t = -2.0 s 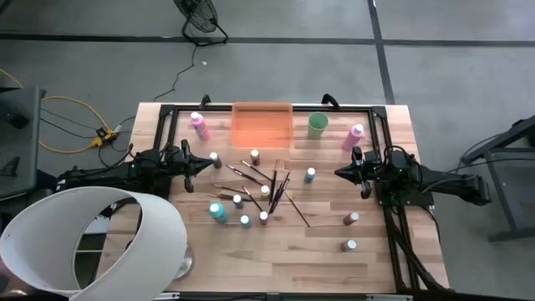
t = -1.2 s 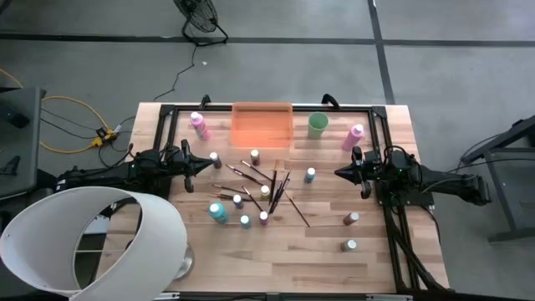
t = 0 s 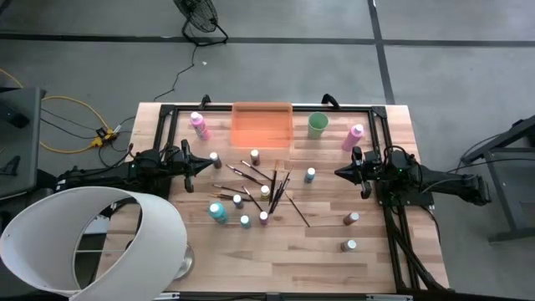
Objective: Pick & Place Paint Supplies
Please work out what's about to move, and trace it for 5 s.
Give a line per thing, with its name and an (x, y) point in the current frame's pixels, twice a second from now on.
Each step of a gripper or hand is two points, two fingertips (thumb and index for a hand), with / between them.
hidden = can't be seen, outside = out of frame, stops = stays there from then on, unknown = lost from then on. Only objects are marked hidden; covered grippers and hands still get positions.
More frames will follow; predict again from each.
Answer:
robot's right gripper: (334, 173)/(334, 173) (334, 173)/(334, 173) (334, 173)/(334, 173) (334, 173)/(334, 173) (334, 175)/(334, 175) (328, 175)/(328, 175) (325, 181)/(325, 178) (315, 183)/(317, 172) (307, 179)/(310, 169) (306, 178)/(309, 168) (314, 178)/(317, 167)

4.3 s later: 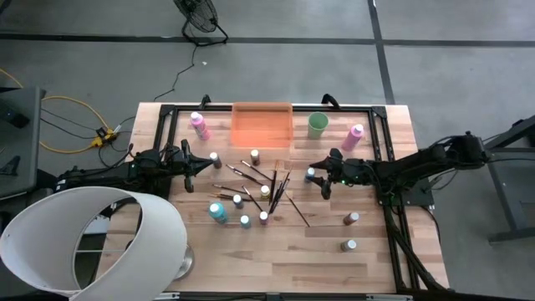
small blue paint bottle: (309, 176) (309, 176) (309, 176) (309, 176) (309, 174) (307, 171) (302, 157) (291, 127) (283, 110) stops
hand on the left: outside outside outside outside outside outside outside outside (289, 299)/(305, 288) (298, 291)/(310, 273) (297, 286)/(308, 269)
robot's right gripper: (305, 177)/(309, 166) (309, 177)/(312, 166) (312, 179)/(313, 167) (309, 177)/(311, 165) (307, 177)/(310, 165) (308, 176)/(309, 171) (301, 154)/(303, 148) (287, 122)/(290, 116) (281, 109)/(285, 105) (284, 103)/(289, 100) (283, 108)/(286, 104)

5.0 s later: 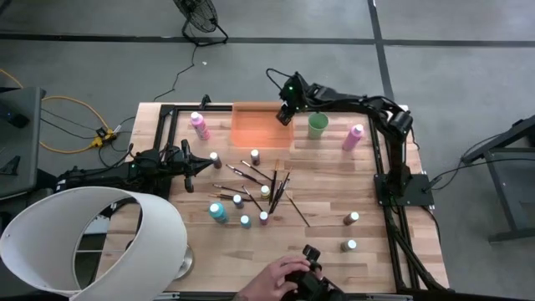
robot's right gripper: (283, 108)/(286, 104) (283, 108)/(287, 104) (283, 108)/(287, 104) (282, 110)/(289, 102) (294, 114)/(303, 107) (319, 151)/(328, 144) (343, 191)/(353, 185) (349, 208)/(360, 202) (348, 218)/(358, 211) (350, 220)/(359, 214) (352, 219)/(357, 216)

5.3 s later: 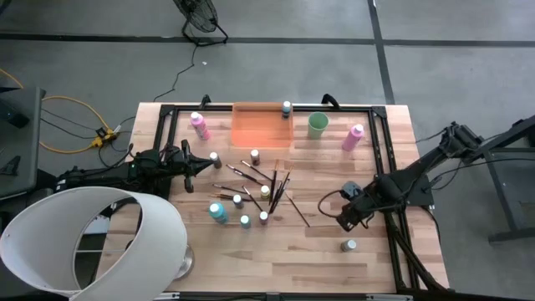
small reddish-brown paint bottle: hidden (318, 189) (292, 143) (280, 120) hidden hidden hidden hidden hidden (286, 115) (286, 115)
hand on the left: outside outside outside outside (261, 299)/(278, 288) (264, 297)/(276, 280) (269, 291)/(279, 273) (271, 288)/(281, 270) (273, 288)/(283, 269) (279, 299)/(292, 280) outside
robot's right gripper: (346, 215)/(350, 212) (323, 186)/(325, 181) (296, 137)/(299, 132) (283, 119)/(286, 114) (285, 121)/(288, 117) (287, 122)/(290, 117) (289, 122)/(292, 117) (290, 120)/(294, 116) (289, 120)/(295, 114) (295, 123)/(301, 117) (306, 135)/(311, 127)

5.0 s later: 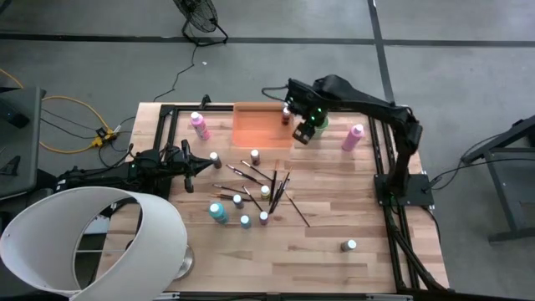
small grey-brown paint bottle: (349, 246) (349, 246) hidden hidden hidden hidden hidden (315, 193) (293, 144) hidden (286, 125)
hand on the left: outside outside outside outside outside outside outside outside outside (274, 299)/(290, 291) (271, 297)/(286, 279)
robot's right gripper: (306, 135)/(311, 127) (335, 182)/(339, 172) (357, 230)/(359, 219) (362, 247)/(354, 236) (356, 250)/(348, 241) (353, 249)/(348, 243) (347, 238)/(344, 231) (315, 188)/(316, 181) (291, 131)/(294, 127) (284, 123)/(288, 120) (285, 122)/(289, 119)

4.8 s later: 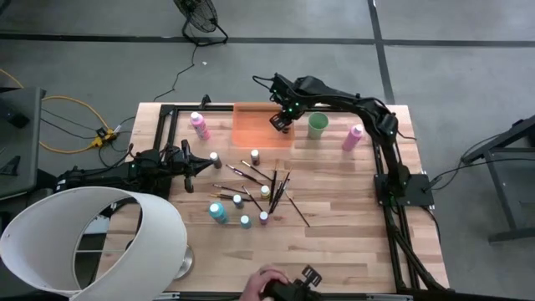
robot's right gripper: (285, 123)/(290, 119) (285, 122)/(289, 119) (285, 123)/(290, 119) (286, 121)/(293, 116) (292, 122)/(302, 113) (302, 143)/(309, 130) (330, 178)/(336, 165) (333, 200)/(333, 185) (339, 195)/(337, 183) (333, 190)/(332, 181) (331, 178)/(331, 170)

